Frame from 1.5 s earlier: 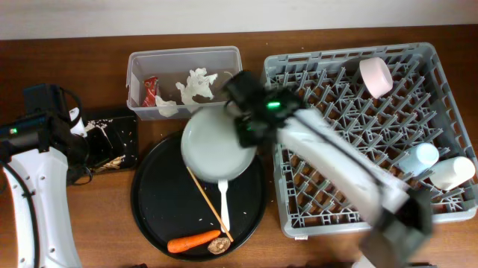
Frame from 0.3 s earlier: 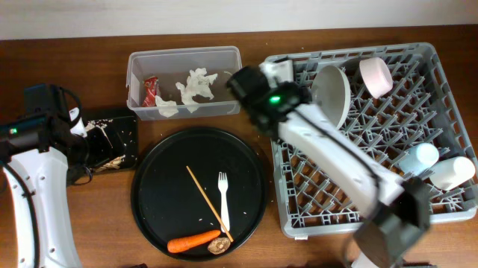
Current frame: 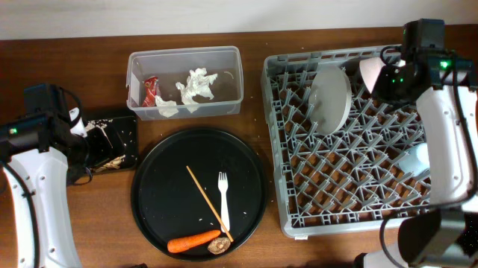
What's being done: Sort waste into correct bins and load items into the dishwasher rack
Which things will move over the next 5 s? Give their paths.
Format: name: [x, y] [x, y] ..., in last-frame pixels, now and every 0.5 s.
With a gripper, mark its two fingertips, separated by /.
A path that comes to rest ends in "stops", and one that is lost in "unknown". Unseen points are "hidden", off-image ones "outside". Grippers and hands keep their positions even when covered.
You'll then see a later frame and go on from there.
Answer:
pale grey plate: [330, 99] [319, 102] [308, 104] stops
wooden chopstick: [210, 204] [210, 204] [210, 204] [233, 193] [263, 179] [292, 165] [287, 169] [284, 172] stops
white plastic fork: [223, 202] [223, 202] [223, 202] [223, 202] [223, 202] [223, 202] [223, 202] [223, 202] [232, 198] [277, 182] [290, 181]
robot's left gripper: [86, 172]/[123, 149] [86, 172]/[123, 149] [119, 173]/[157, 158] [87, 189]/[120, 164] stops
robot's right gripper: [388, 94]/[388, 94] [336, 105]/[342, 105] [329, 141]/[358, 141] [199, 215]/[217, 197] [211, 203]/[211, 203] [290, 157]/[290, 157] [286, 165]/[303, 162] [214, 182]/[235, 177] [217, 185]/[229, 183] [258, 156]/[265, 155] [285, 159]/[303, 157]

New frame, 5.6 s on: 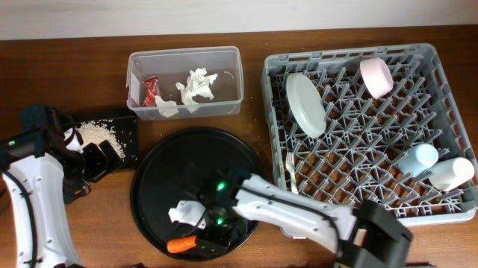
orange carrot: [193, 241] [193, 241] [181, 213] [178, 204] [178, 201] [179, 201] [180, 202] [180, 202] [184, 200] [153, 154] [95, 165]
brown food scrap: hidden [219, 245] [222, 240] hidden hidden hidden [221, 212] stops
round black tray: [199, 194] [199, 194] [199, 191] [199, 191] [199, 191] [200, 191] [200, 191] [200, 191] [207, 185] stops
robot's left gripper: [88, 189]/[120, 164] [88, 189]/[120, 164] [88, 189]/[120, 164] [88, 189]/[120, 164] [88, 189]/[120, 164] [101, 182]/[135, 160] [173, 216]/[192, 183] [165, 216]/[178, 185] [169, 201]/[174, 191] [135, 148]/[143, 139] [60, 166]/[63, 156]
robot's right gripper: [207, 254]/[210, 242] [198, 257]/[201, 245] [221, 196]/[233, 187] [212, 267]/[220, 253] [213, 237]/[223, 226] [239, 179]/[261, 169] [319, 155]/[352, 155] [320, 156]/[353, 155] [320, 156]/[353, 155] [320, 157]/[353, 157] [321, 161]/[354, 161]

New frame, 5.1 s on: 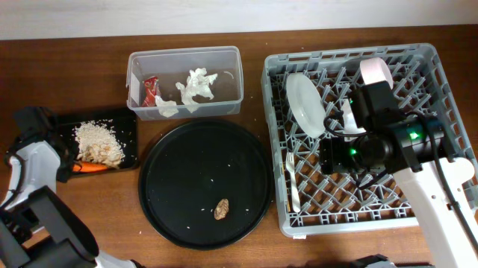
brown food scrap: [221, 209] [221, 209] [221, 209] [221, 209] hidden hidden hidden [77, 156] stops
robot's left gripper: [64, 170]/[68, 158] [96, 147]/[115, 123] [204, 196]/[239, 200] [210, 206]/[229, 211] [213, 209]/[220, 211] [101, 143]/[106, 138] [67, 165]/[87, 136] [156, 161]/[195, 162] [117, 188]/[161, 185] stops
robot's right gripper: [321, 161]/[354, 161] [321, 161]/[354, 161] [321, 161]/[354, 161] [321, 162]/[354, 161] [322, 163]/[355, 163] [322, 164]/[355, 163] [322, 164]/[355, 164] [351, 150]/[391, 156] [363, 184]/[411, 183] [347, 187]/[393, 174] [328, 164]/[369, 156]

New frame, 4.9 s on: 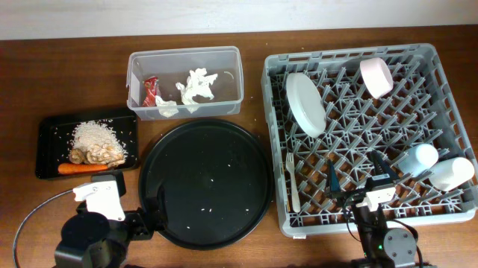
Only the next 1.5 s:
robot's left gripper: [117, 189]/[161, 185] [117, 189]/[161, 185] [113, 183]/[154, 174] [126, 170]/[167, 171]
robot's right gripper: [331, 159]/[373, 151] [327, 166]/[367, 159] stops

